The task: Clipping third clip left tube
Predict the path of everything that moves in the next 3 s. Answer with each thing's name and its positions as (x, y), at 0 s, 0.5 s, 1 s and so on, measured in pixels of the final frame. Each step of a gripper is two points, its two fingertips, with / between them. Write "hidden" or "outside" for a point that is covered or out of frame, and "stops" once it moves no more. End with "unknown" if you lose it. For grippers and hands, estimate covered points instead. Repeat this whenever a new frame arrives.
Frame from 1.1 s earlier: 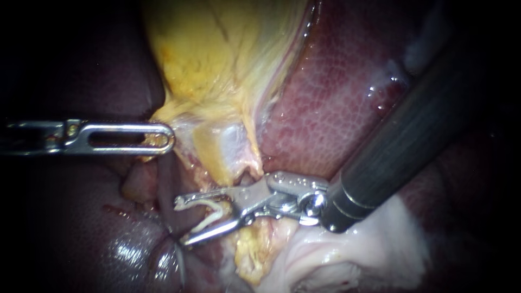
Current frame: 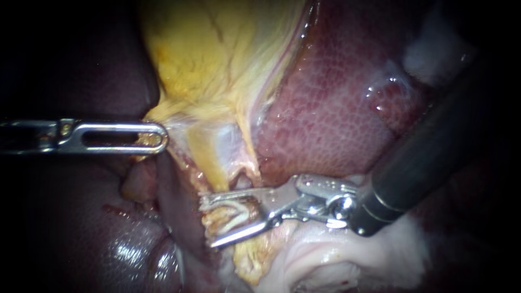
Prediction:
white surgical clip: (230, 215) (249, 201) (253, 194) (236, 200) (225, 207) (216, 208) (210, 204)
right gripper: (201, 200)/(212, 245) (222, 187)/(231, 230) (227, 181)/(233, 222) (212, 184)/(214, 228) (199, 191)/(203, 235) (186, 194)/(194, 235) (180, 188)/(188, 228)

